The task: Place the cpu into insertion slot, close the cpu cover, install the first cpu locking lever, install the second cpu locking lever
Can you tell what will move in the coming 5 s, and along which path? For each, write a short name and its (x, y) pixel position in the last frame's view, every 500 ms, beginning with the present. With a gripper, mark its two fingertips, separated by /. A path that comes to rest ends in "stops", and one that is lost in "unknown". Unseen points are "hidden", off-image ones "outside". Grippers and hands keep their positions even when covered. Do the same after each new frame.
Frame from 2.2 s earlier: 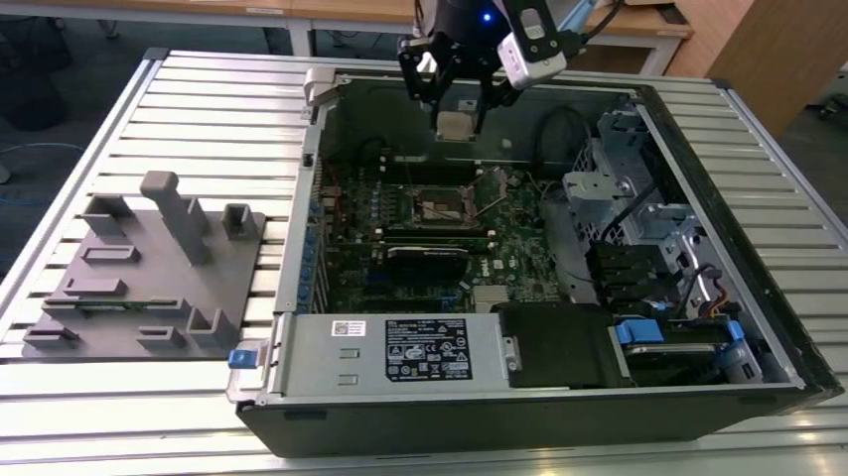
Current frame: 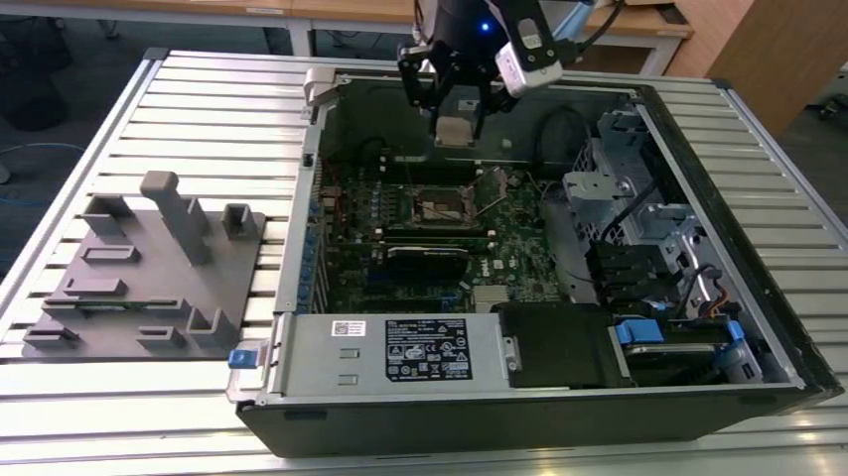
square silver CPU: (454, 131) (454, 132) (454, 133) (453, 134) (453, 136) (453, 138) (453, 138) (453, 140) (452, 145) (453, 150) (454, 154)
gripper: (472, 145)/(436, 144) (472, 146)/(436, 144) (472, 147)/(436, 145) (471, 148)/(436, 146) (471, 149)/(436, 147) (471, 150)/(436, 148) (471, 150)/(436, 148) (471, 152)/(436, 150) (471, 157)/(435, 155) (471, 160)/(437, 159) (472, 164)/(437, 163)

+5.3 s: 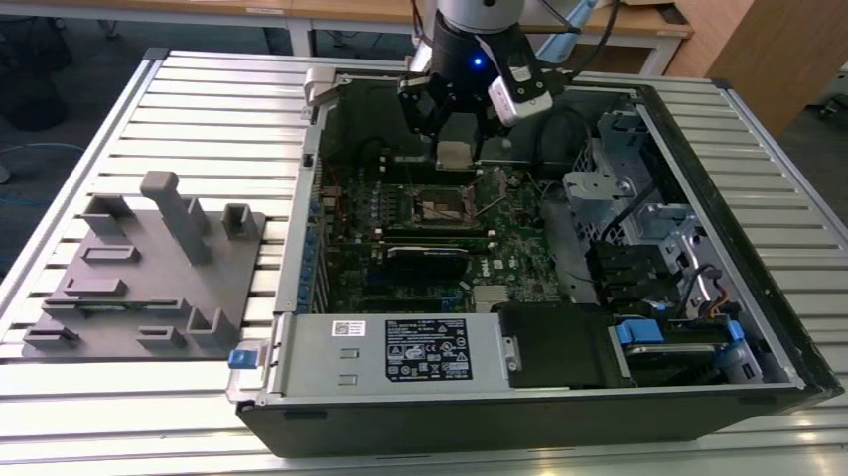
square silver CPU: (454, 156) (453, 161) (452, 167) (451, 170) (449, 173) (448, 176) stops
gripper: (472, 166)/(437, 166) (471, 171)/(437, 170) (470, 176)/(436, 175) (469, 180)/(436, 180) (467, 182)/(434, 182) (465, 185)/(433, 185) stops

